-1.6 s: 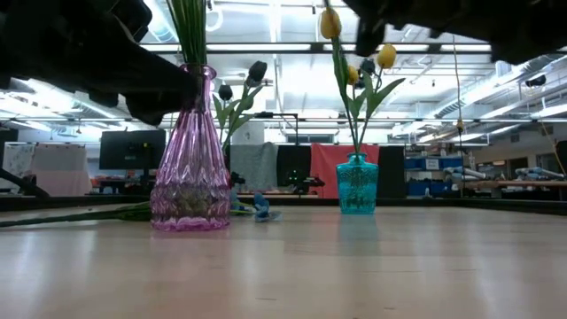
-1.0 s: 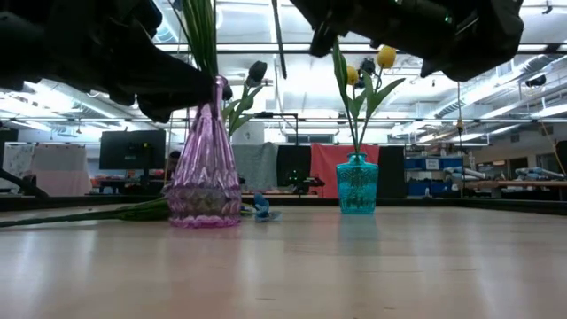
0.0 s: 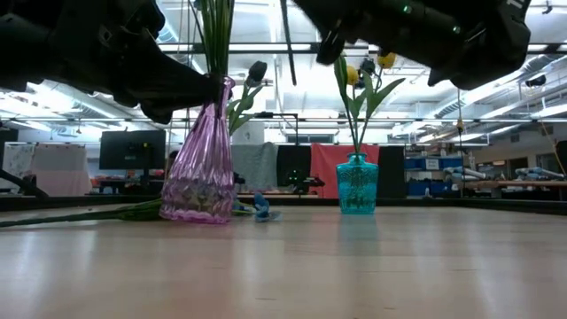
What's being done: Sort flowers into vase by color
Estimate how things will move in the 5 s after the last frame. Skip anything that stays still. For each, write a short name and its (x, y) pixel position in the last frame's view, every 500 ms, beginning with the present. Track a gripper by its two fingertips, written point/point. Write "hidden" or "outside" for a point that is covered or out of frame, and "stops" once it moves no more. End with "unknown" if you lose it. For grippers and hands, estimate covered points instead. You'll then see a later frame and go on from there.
purple glass vase: (203, 159) (204, 158) (206, 157) (207, 157) (218, 158) (223, 159) (223, 159) (228, 128) (232, 97) (235, 88) (237, 84)
blue flower bunch: (217, 48) (212, 46) (208, 44) (203, 43) (214, 43) (221, 46) (221, 46) (224, 31) (227, 15) (228, 10) (228, 7)
blue flower bunch: (283, 7) (293, 9) (303, 12) (313, 14) (276, 12) (260, 5) (233, 3) stops
robot's left gripper: (220, 95)/(217, 88) (219, 97)/(216, 91) (206, 112)/(194, 99) (171, 149)/(146, 135) (187, 163)/(167, 151) (215, 130)/(206, 116) (243, 112)/(242, 100) (245, 104)/(245, 100) (245, 47)/(245, 38) (245, 36)/(245, 25) (246, 34)/(245, 24)
robot's right gripper: outside outside outside (311, 8)/(311, 8) outside outside outside outside outside (234, 6)/(235, 7) outside/(245, 6)

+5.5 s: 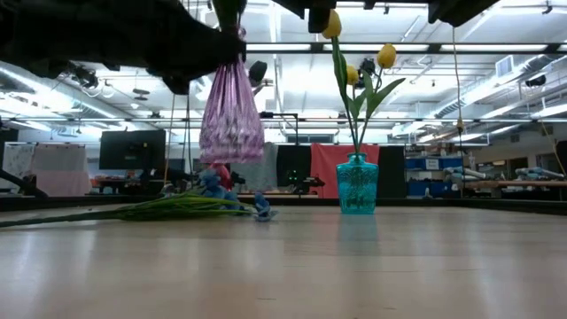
purple glass vase: (232, 101) (230, 110) (247, 121) (304, 124) (342, 146) (339, 165) stops
blue flower bunch: (229, 14) (231, 19) (248, 27) (295, 31) (331, 44) (336, 58) stops
blue flower bunch: (231, 12) (235, 16) (251, 24) (298, 28) (333, 40) (338, 55) stops
blue flower bunch: (164, 206) (164, 206) (164, 206) (164, 206) (164, 206) (164, 206) (164, 206) (164, 206) (164, 206) (159, 149) (153, 78)
robot's left gripper: (245, 54)/(245, 46) (245, 65)/(246, 57) (258, 76)/(260, 69) (312, 80)/(315, 73) (348, 103)/(353, 96) (347, 119)/(356, 110) (271, 144)/(267, 130) (121, 200)/(114, 191) (126, 223)/(120, 225) (141, 206)/(141, 206) (84, 90)/(80, 87)
robot's right gripper: outside outside outside/(327, 15) (399, 70)/(400, 83) (432, 92)/(435, 110) (429, 85)/(429, 105) (429, 85)/(429, 105) (420, 105)/(421, 120) (414, 109)/(415, 123) (414, 108)/(415, 122) (411, 101)/(412, 117)

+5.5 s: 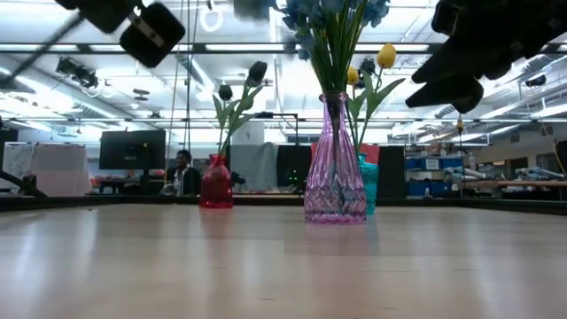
blue flower bunch: (146, 7) (156, 5) (172, 9) (167, 9) (164, 22) (167, 88) (170, 154) (173, 207) (173, 207) (179, 203) (185, 183)
robot's left gripper: (120, 7)/(114, 1) (126, 14)/(121, 9) (152, 18)/(147, 14) (153, 13)/(149, 9) (138, 75)/(134, 72) (129, 190)/(127, 190) (118, 213)/(110, 214) (115, 188)/(104, 186) (112, 214)/(96, 216) (111, 224)/(106, 226) (129, 216)/(128, 216)
robot's right gripper: (412, 83)/(407, 105) (419, 88)/(412, 110) (411, 143)/(407, 154) (400, 147)/(399, 154) (401, 147)/(399, 154) (398, 143)/(397, 151) (399, 144)/(398, 152) (395, 138)/(394, 147) stops

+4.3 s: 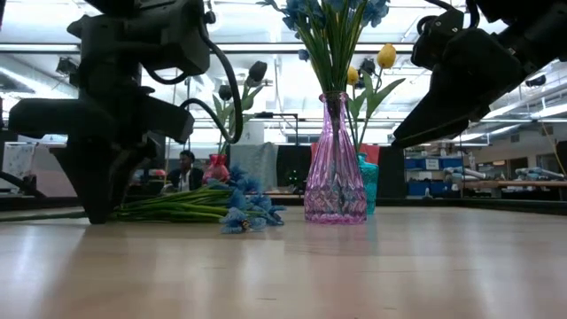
purple glass vase: (335, 165) (335, 165) (335, 165) (335, 165) (327, 165) (324, 165) (324, 165) (324, 165) (325, 166) (330, 167) (325, 167)
blue flower bunch: (335, 58) (335, 58) (335, 58) (335, 58) (324, 58) (321, 58) (321, 59) (322, 59) (323, 59) (330, 62) (324, 63)
blue flower bunch: (338, 54) (338, 54) (338, 54) (338, 54) (327, 54) (323, 55) (324, 55) (325, 55) (326, 56) (332, 58) (327, 59)
blue flower bunch: (173, 207) (189, 197) (179, 161) (146, 16) hidden hidden (290, 7) (301, 8) (312, 9) (322, 11) (319, 13)
robot's left gripper: (110, 223)/(98, 226) (134, 214)/(133, 214) (131, 183)/(130, 183) (110, 68)/(108, 66) outside outside outside outside outside (309, 13)/(309, 13) (312, 21)/(312, 20)
robot's right gripper: (395, 137)/(393, 147) (395, 137)/(393, 147) (395, 138)/(394, 148) (365, 154)/(367, 160) (353, 168)/(359, 175) (342, 153)/(350, 160) (340, 147)/(348, 156) (338, 141)/(343, 148) (328, 131)/(333, 146) (307, 174)/(318, 180) (302, 179)/(313, 184)

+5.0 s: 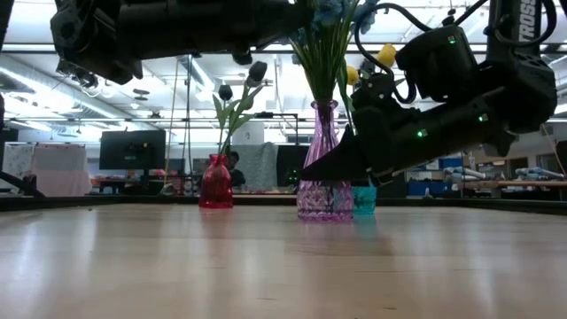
blue flower bunch: (319, 13) (323, 31) (319, 43) (318, 43) (317, 44) (317, 44) (324, 43) (333, 43) (334, 43) (329, 48) (323, 52)
robot's left gripper: (312, 21)/(312, 20) (327, 63)/(328, 62) (324, 88)/(324, 88) (320, 103)/(320, 103) (309, 96)/(312, 94) (309, 78)/(315, 73) (315, 61)/(319, 56) (332, 60)/(332, 60) (328, 80)/(328, 80) (326, 89)/(326, 88) (308, 87)/(314, 82)

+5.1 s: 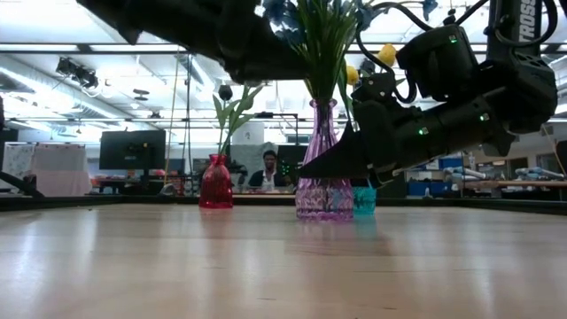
robot's left gripper: (304, 77)/(309, 71) (267, 57)/(268, 50) (225, 60)/(223, 52) (193, 61)/(192, 55) (173, 57)/(171, 52) (142, 34)/(131, 23) (121, 36)/(99, 20) outside outside stops
robot's right gripper: (301, 177)/(311, 184) (301, 175)/(311, 182) (324, 129)/(331, 145) (384, 100)/(383, 121) (404, 82)/(406, 103) (417, 61)/(418, 82) (424, 50)/(417, 79) (420, 56)/(420, 86) stops

